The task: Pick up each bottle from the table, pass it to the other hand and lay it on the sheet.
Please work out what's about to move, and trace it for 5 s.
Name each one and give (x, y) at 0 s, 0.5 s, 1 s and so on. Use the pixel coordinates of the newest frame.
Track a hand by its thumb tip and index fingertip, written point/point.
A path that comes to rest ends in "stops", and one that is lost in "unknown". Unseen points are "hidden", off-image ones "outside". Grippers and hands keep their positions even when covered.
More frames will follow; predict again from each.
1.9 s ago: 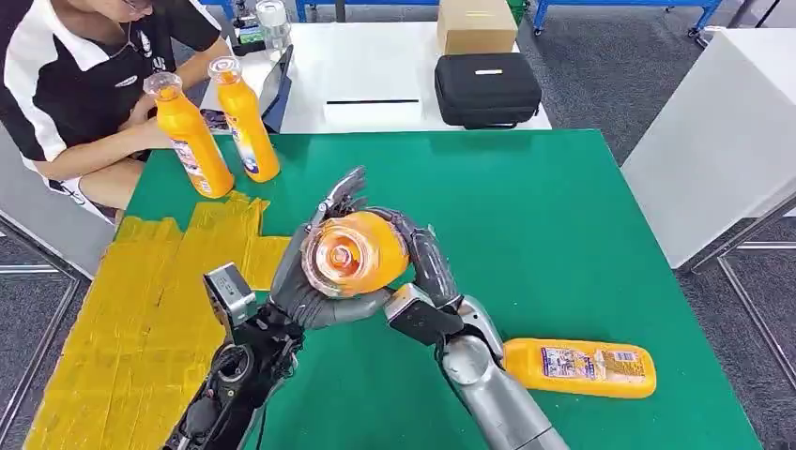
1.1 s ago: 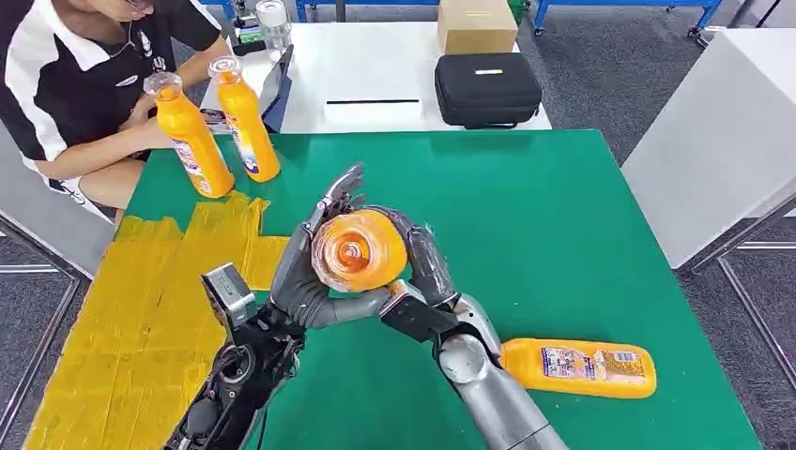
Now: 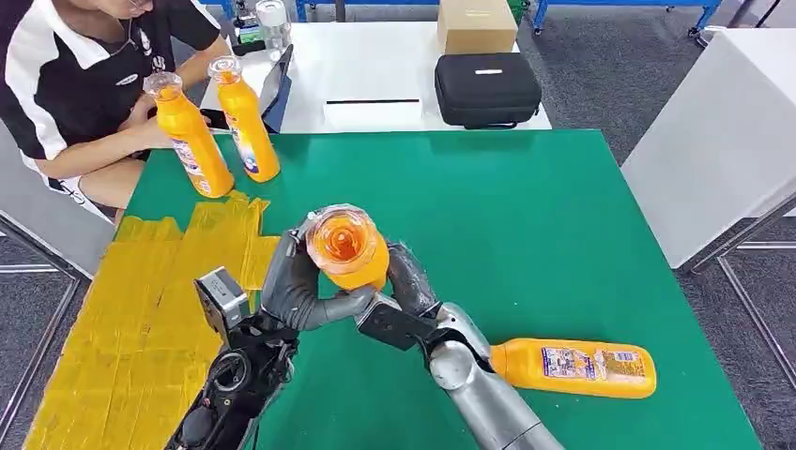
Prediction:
orange bottle with clear cap: (352, 255) (355, 255) (322, 240) (280, 222) (257, 234) (234, 257) (235, 237) (236, 201) (234, 211) (185, 226) (145, 154)
left robot hand: (374, 291)/(326, 215) (377, 292)/(329, 216) (355, 275)/(325, 204) (326, 253)/(319, 189) (307, 257)/(308, 201) (295, 271)/(280, 222) (305, 272)/(278, 213) (316, 258)/(302, 194) (319, 251)/(291, 191) (321, 254)/(280, 188) (318, 262)/(276, 190)
right robot hand: (352, 295)/(377, 244) (353, 297)/(380, 247) (385, 284)/(436, 224) (425, 267)/(505, 195) (452, 255)/(544, 182) (466, 260)/(552, 188) (462, 272)/(522, 197) (460, 312)/(471, 227) (475, 335)/(473, 250) (517, 367)/(500, 285) (577, 385)/(568, 307)
human hand (person's right) on the left: (205, 117)/(211, 128) (206, 118)/(211, 128) (211, 117)/(212, 128) (218, 116)/(213, 129) (222, 116)/(215, 129) (222, 116)/(215, 129) (221, 116)/(215, 129) (217, 127)/(213, 141) (193, 183)/(201, 197) (160, 199)/(146, 238) (143, 174)/(155, 199)
human hand (person's left) on the right: (139, 114)/(126, 134) (139, 114)/(126, 134) (139, 114)/(126, 134) (139, 114)/(126, 134) (139, 114)/(126, 134) (139, 114)/(126, 134) (139, 115)/(126, 134) (141, 118)/(127, 138) (147, 132)/(134, 148) (149, 138)/(138, 152) outside

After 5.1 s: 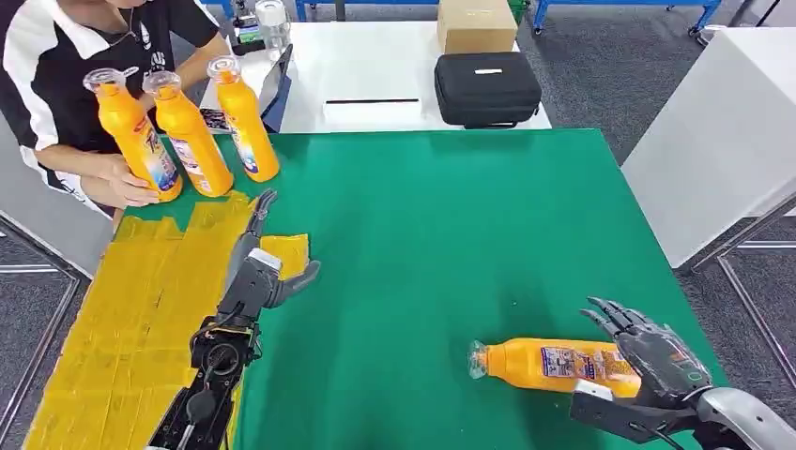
orange bottle with clear cap: (567, 367) (567, 367) (565, 367) (540, 345) (537, 300) (549, 238) (518, 208) (424, 226) (380, 235) (369, 240) (359, 243)
left robot hand: (317, 264)/(275, 190) (321, 262)/(277, 191) (331, 261)/(291, 189) (335, 263)/(295, 192) (345, 267)/(308, 194) (358, 273)/(326, 195) (372, 277)/(343, 200) (388, 275)/(356, 209) (393, 273)/(359, 215) (391, 271)/(355, 218) (388, 266)/(351, 221)
right robot hand: (590, 389)/(582, 311) (603, 392)/(612, 328) (595, 385)/(599, 329) (567, 374)/(571, 320) (546, 337)/(564, 290) (529, 282)/(571, 246) (489, 258)/(539, 223) (414, 280)/(448, 230) (378, 291)/(406, 236) (369, 295)/(396, 242) (360, 300)/(387, 245)
human hand (person's right) on the left: (139, 169)/(157, 191) (142, 177)/(162, 196) (157, 116)/(174, 134) (169, 117)/(188, 131) (183, 117)/(197, 129) (197, 117)/(202, 129) (205, 117)/(205, 129) stops

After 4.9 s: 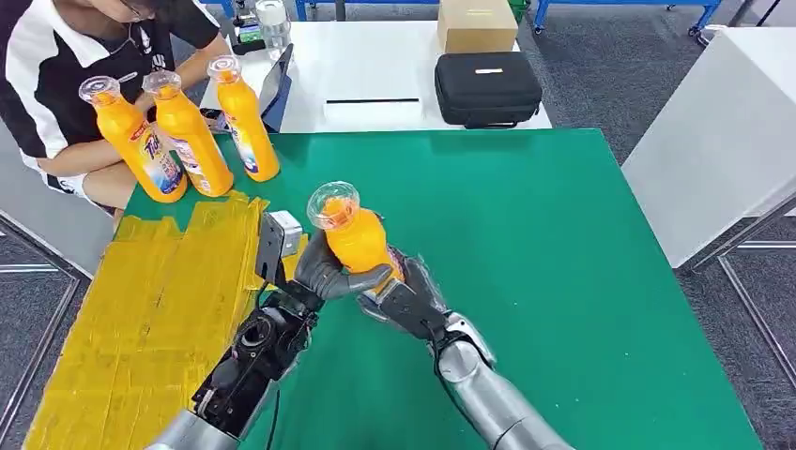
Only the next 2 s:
orange bottle with clear cap: (361, 244) (354, 241) (320, 244) (286, 247) (252, 250)
left robot hand: (389, 269)/(352, 221) (384, 257)/(347, 220) (355, 261)/(328, 221) (325, 264)/(309, 222) (296, 267)/(290, 223)
right robot hand: (361, 298)/(388, 247) (358, 305)/(381, 235) (380, 302)/(410, 227) (401, 300)/(439, 219) (423, 298)/(469, 211)

